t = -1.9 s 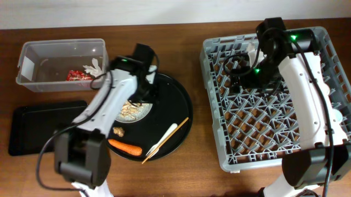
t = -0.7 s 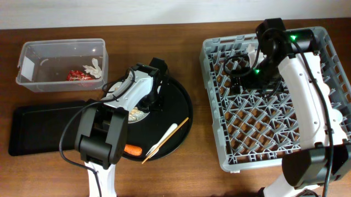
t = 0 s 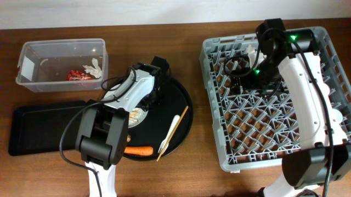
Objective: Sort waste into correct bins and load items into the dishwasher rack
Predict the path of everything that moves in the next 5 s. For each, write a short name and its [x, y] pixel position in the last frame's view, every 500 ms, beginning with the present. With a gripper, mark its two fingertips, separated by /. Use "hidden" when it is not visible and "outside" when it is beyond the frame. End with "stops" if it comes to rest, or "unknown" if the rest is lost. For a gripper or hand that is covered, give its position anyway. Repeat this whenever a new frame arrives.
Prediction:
grey plate: [126, 106] [121, 106] [116, 108] [91, 110] [73, 112] [67, 112] [63, 111] [58, 111] [59, 107] [59, 108] [73, 104]
pile of rice and food scraps: [126, 112] [122, 112] [118, 113] [95, 115] [77, 118] [67, 123] [60, 127] stops
robot's left gripper: [149, 109]/[149, 109] [144, 107]/[144, 107] [140, 109]/[140, 109] [114, 105]/[114, 105] [97, 104]/[97, 104] [83, 101]/[83, 101] [71, 97]/[71, 97] [62, 97]/[62, 97] stops

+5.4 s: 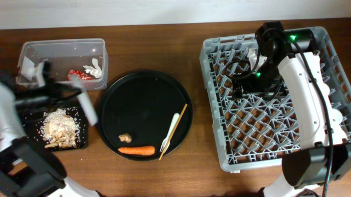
grey plate: [84, 100] [140, 97] [163, 105] [162, 106] [161, 106] [165, 99] [173, 87] [181, 75] hidden hidden [239, 76]
robot's left gripper: [82, 91]/[82, 91] [156, 93]/[156, 93] [175, 109]/[180, 110] [121, 94]/[129, 93] [72, 100]/[87, 93] stops
robot's right gripper: [234, 99]/[262, 98] [234, 99]/[263, 99] [234, 99]/[263, 99] [219, 95]/[246, 94] [173, 101]/[197, 99] [171, 110]/[187, 110] [180, 114]/[182, 114] [196, 90]/[196, 90] [275, 44]/[276, 44] [266, 67]/[266, 67] [222, 74]/[243, 74]

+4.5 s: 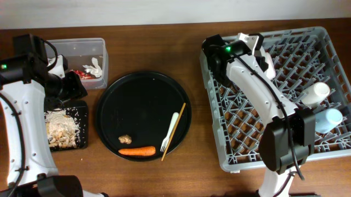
white plastic fork: [169, 132] [169, 132] [169, 132] [169, 132] [169, 132] [170, 132] [171, 132] [174, 131] [176, 129] stops
wooden chopstick: [173, 132] [173, 132] [173, 132] [173, 132] [173, 132] [173, 132] [171, 130] [176, 129] [178, 128] [178, 128] [182, 129]
robot's right gripper: [266, 67]/[266, 67] [222, 74]/[243, 74] [207, 82]/[237, 85] [163, 126]/[188, 128] [163, 134]/[183, 136] [164, 137]/[178, 139] [171, 138]/[171, 138] [175, 134]/[179, 134] [175, 133]/[180, 134] [176, 129]/[181, 129] [182, 131]/[182, 131]

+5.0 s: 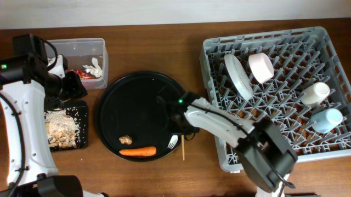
grey plate: [239, 77] hidden hidden [239, 77] [239, 77] [239, 77] [239, 77] hidden [237, 76] [252, 72] [254, 73]
round black tray: [143, 116] [144, 116] [144, 117] [144, 117] [144, 117] [145, 118] [146, 120] stops
orange carrot: [138, 152] [138, 152] [138, 152] [138, 152] [139, 152] [141, 153] [144, 156] stops
small brown food lump: [126, 140] [126, 140] [126, 140] [126, 140] [126, 140] [128, 143] [131, 146] stops
white plastic fork: [177, 129] [178, 129] [178, 129] [178, 129] [179, 129] [178, 129] [188, 124] [217, 117] [229, 114] [224, 113] [223, 113]
wooden chopstick: [182, 129] [220, 115] hidden hidden hidden hidden hidden hidden hidden hidden hidden
robot's left gripper: [72, 100]/[87, 94] [72, 100]/[87, 94] [72, 100]/[87, 94] [72, 100]/[87, 94] [72, 100]/[87, 94] [72, 100]/[87, 94] [72, 100]/[87, 94] [72, 100]/[87, 94] [72, 100]/[87, 94] [74, 101]/[90, 93] [102, 102]/[119, 97]
robot's right gripper: [182, 131]/[182, 131] [223, 108]/[224, 108] [224, 114]/[229, 113] [209, 103]/[221, 102] [174, 131]/[186, 130] [176, 133]/[179, 133] [181, 133]/[182, 133] [221, 110]/[222, 110] [227, 115]/[228, 115] [224, 118]/[240, 114] [288, 88]/[288, 88]

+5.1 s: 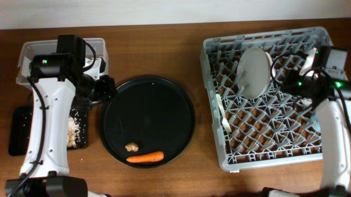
grey plate: [254, 73] [243, 71] [237, 72] stops
orange carrot: [145, 158] [145, 158] [145, 158] [145, 158] [145, 158] [145, 158] [145, 157] [137, 154] [132, 152] stops
small brown food lump: [132, 147] [132, 147] [132, 147] [132, 147] [132, 147] [132, 147] [133, 146] [122, 134] hidden hidden [44, 141]
robot's left gripper: [102, 102]/[119, 98] [102, 102]/[119, 97] [102, 102]/[119, 98] [123, 130]/[140, 124] [123, 150]/[139, 140] [125, 154]/[140, 145] [129, 150]/[137, 144] [126, 142]/[131, 138] [99, 117]/[103, 113] [46, 129]/[49, 124] [38, 147]/[43, 137]
robot's right gripper: [288, 83]/[288, 83] [255, 81]/[255, 81] [262, 97]/[266, 97] [257, 120]/[268, 121] [259, 120]/[271, 122] stops

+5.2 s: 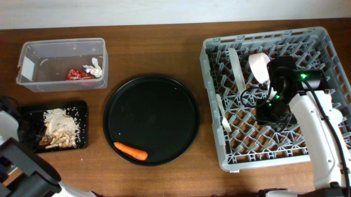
orange carrot: [131, 152] [131, 152] [131, 152] [132, 152] [130, 146] [104, 140] [62, 136] [47, 136] stops
robot's left gripper: [39, 147]/[45, 137] [78, 132]/[88, 120] [130, 154]/[143, 142] [130, 159]/[142, 147] [132, 157]/[137, 151] [102, 123]/[107, 118] [47, 137]/[50, 129] [48, 142]/[51, 134] [49, 147]/[55, 133] [80, 113]/[97, 100] [97, 130]/[123, 125]
robot's right gripper: [260, 123]/[272, 125] [260, 123]/[272, 124] [260, 122]/[272, 124] [260, 122]/[272, 124] [260, 123]/[272, 124] [261, 123]/[273, 124] [261, 123]/[273, 124] [261, 123]/[273, 125] [261, 123]/[274, 125] [241, 108]/[265, 110] [239, 116]/[264, 117]

